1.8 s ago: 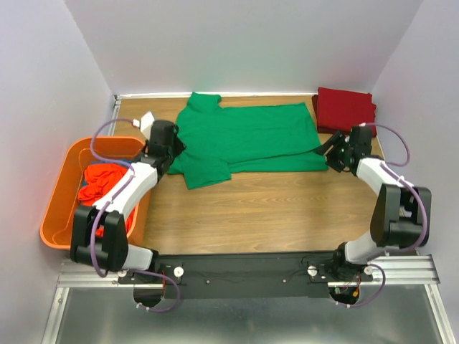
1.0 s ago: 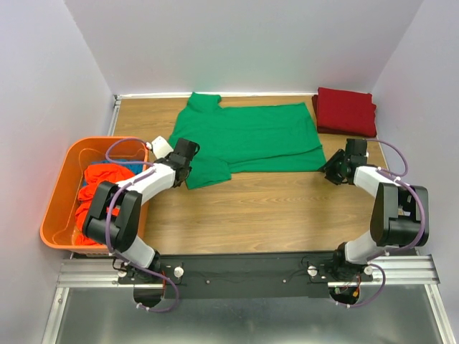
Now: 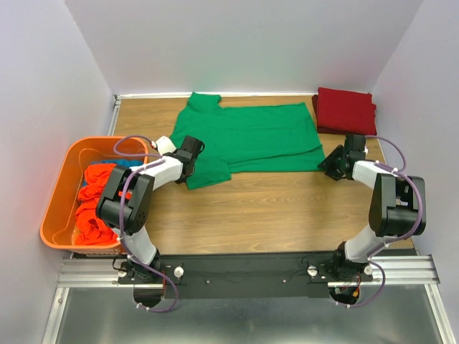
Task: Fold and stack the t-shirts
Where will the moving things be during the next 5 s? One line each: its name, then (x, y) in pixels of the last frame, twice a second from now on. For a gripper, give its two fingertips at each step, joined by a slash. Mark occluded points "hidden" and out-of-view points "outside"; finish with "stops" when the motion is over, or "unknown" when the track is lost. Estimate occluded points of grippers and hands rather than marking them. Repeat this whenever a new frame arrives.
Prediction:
green t-shirt: (242, 140) (242, 140) (242, 149) (243, 154) stops
robot's left gripper: (175, 175)/(180, 171) (177, 170)/(177, 170) (172, 179)/(172, 179) (174, 189)/(174, 189) (169, 188)/(183, 178) (174, 181)/(188, 172) (174, 171)/(188, 163) (175, 169)/(190, 162) (181, 159)/(196, 153) (183, 158)/(198, 152) (183, 164)/(198, 157)
robot's right gripper: (320, 165)/(326, 172) (323, 168)/(323, 168) (327, 173)/(327, 173) (332, 187)/(332, 187) (322, 174)/(333, 186) (249, 194)/(259, 195) (224, 199)/(233, 199) (220, 195)/(221, 195) (217, 167)/(218, 167) (220, 152)/(220, 152) (216, 152)/(226, 155)

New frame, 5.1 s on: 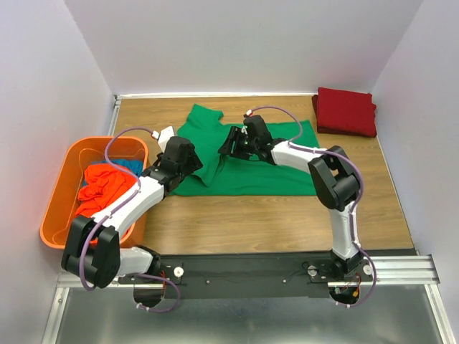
robot's left gripper: (183, 167)/(198, 160) (190, 177)/(205, 169) (195, 167)/(209, 158) (191, 154)/(203, 144) (193, 150)/(204, 141) (193, 144)/(204, 135) (193, 145)/(203, 135) (191, 146)/(203, 136) (185, 137)/(198, 126) (182, 154)/(194, 143) (187, 161)/(198, 152)
robot's right gripper: (218, 152)/(229, 155) (227, 164)/(238, 166) (227, 161)/(238, 163) (226, 161)/(238, 162) (221, 158)/(232, 158) (215, 166)/(221, 165) (205, 173)/(211, 171) (203, 154)/(210, 153) (215, 142)/(222, 141) (217, 144)/(224, 143) (217, 146)/(224, 145)

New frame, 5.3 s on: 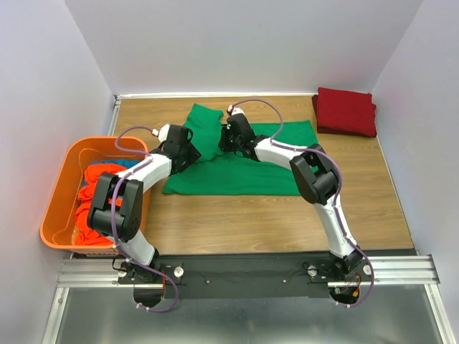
green t-shirt: (245, 156) (245, 156) (245, 156) (245, 156) (245, 156) (245, 156) (245, 156) (245, 156) (246, 159) (248, 167) (249, 178)
robot's left gripper: (188, 163)/(197, 155) (191, 160)/(196, 155) (194, 153)/(194, 153) (195, 149)/(195, 149) (197, 139)/(197, 139) (199, 137)/(199, 137) (193, 135)/(203, 128) (189, 154)/(199, 147) (186, 175)/(196, 168) (186, 187)/(195, 179) (184, 202)/(193, 193)
robot's right gripper: (219, 145)/(222, 145) (220, 146)/(221, 146) (220, 147)/(224, 146) (222, 147)/(222, 147) (232, 147)/(232, 147) (233, 145)/(233, 145) (240, 136)/(251, 137) (296, 153)/(306, 158) (302, 171)/(311, 177) (306, 180)/(314, 187) (312, 198)/(320, 207)

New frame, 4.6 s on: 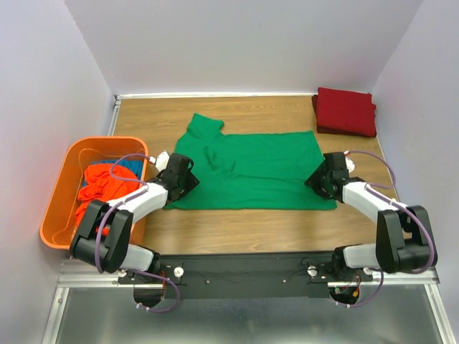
green t-shirt: (248, 168) (250, 180) (250, 180) (250, 180) (250, 180) (250, 180) (249, 179) (248, 175) stops
robot's left gripper: (186, 189)/(196, 182) (183, 199)/(193, 191) (178, 108)/(188, 102) (189, 111)/(198, 108) (193, 120)/(200, 119) (197, 121)/(201, 121) (202, 120)/(202, 120) (205, 99)/(205, 99) (206, 103)/(206, 103) stops
robot's right gripper: (307, 183)/(316, 191) (312, 198)/(321, 207) (305, 148)/(315, 155) (296, 138)/(306, 144) (293, 141)/(303, 146) (293, 140)/(302, 146) (294, 140)/(303, 145) (310, 137)/(318, 142) (321, 141)/(326, 144) (321, 142)/(326, 144) (324, 144)/(324, 144)

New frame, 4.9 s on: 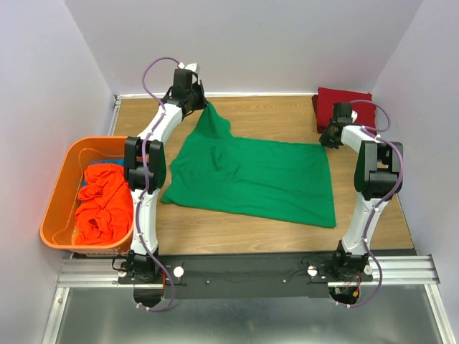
green t-shirt: (248, 173) (250, 170) (251, 173) (252, 178) (252, 181) (252, 184) stops
robot's left gripper: (207, 103)/(207, 103) (205, 97)/(205, 97) (201, 115)/(201, 115) (196, 127)/(196, 127) (192, 139)/(192, 139) (190, 147)/(190, 147) (188, 151)/(188, 151) (188, 158)/(188, 158) (192, 170)/(192, 170) (194, 172)/(194, 172) (200, 185)/(200, 185)
robot's right gripper: (323, 144)/(323, 144) (328, 135)/(328, 135) (331, 143)/(331, 143) (332, 157)/(332, 157) (334, 163)/(334, 163) (335, 169)/(335, 169) (336, 171)/(336, 171) (335, 178)/(335, 178) (331, 175)/(337, 180) (299, 170)/(305, 173) (256, 158)/(263, 160)

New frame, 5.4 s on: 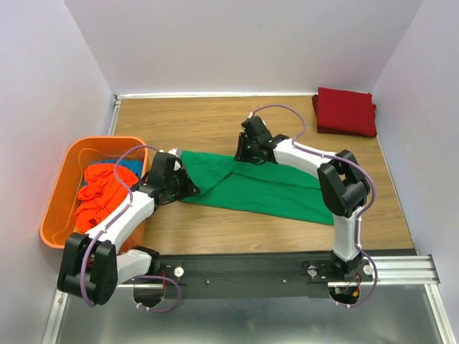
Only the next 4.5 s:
robot's left gripper: (200, 191)/(200, 191) (199, 192)/(199, 192) (201, 187)/(201, 187) (201, 188)/(201, 188) (201, 188)/(201, 188) (201, 189)/(201, 189) (196, 188)/(196, 188) (192, 177)/(192, 177) (192, 168)/(192, 168) (181, 155)/(190, 151)
robot's right gripper: (235, 159)/(241, 160) (228, 171)/(234, 171) (233, 176)/(238, 176) (224, 163)/(230, 163) (215, 172)/(221, 171) (225, 175)/(226, 175) (233, 171)/(233, 171) (234, 168)/(234, 168) (232, 165)/(234, 165) (234, 167)/(249, 168)

